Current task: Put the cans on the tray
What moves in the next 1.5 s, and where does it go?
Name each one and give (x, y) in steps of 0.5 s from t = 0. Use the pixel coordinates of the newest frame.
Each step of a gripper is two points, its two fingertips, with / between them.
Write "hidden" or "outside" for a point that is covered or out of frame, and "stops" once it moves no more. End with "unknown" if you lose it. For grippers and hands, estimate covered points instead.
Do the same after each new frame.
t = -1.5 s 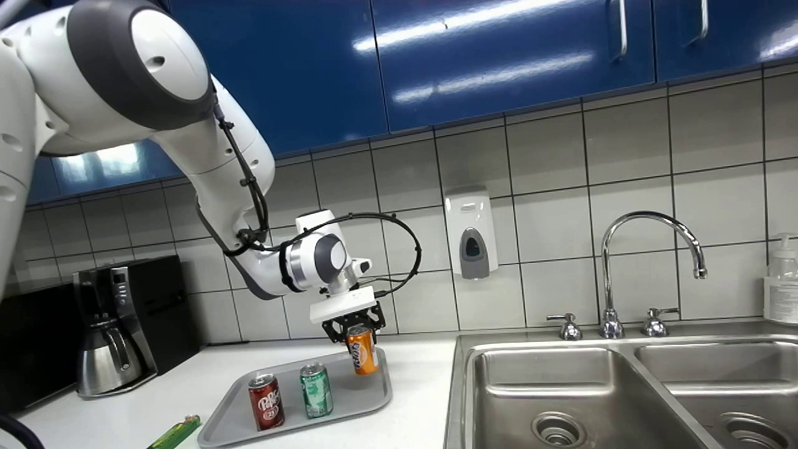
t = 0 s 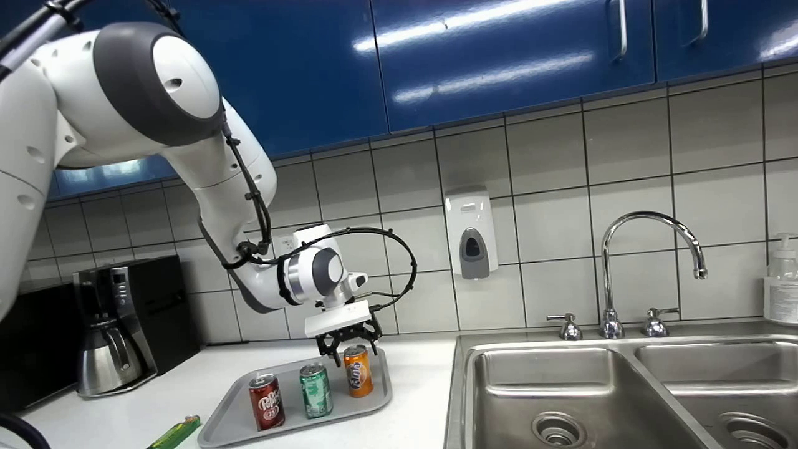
gripper: (374, 353)/(341, 365) (373, 343)/(340, 355) (365, 331)/(331, 344) (356, 330)/(319, 343)

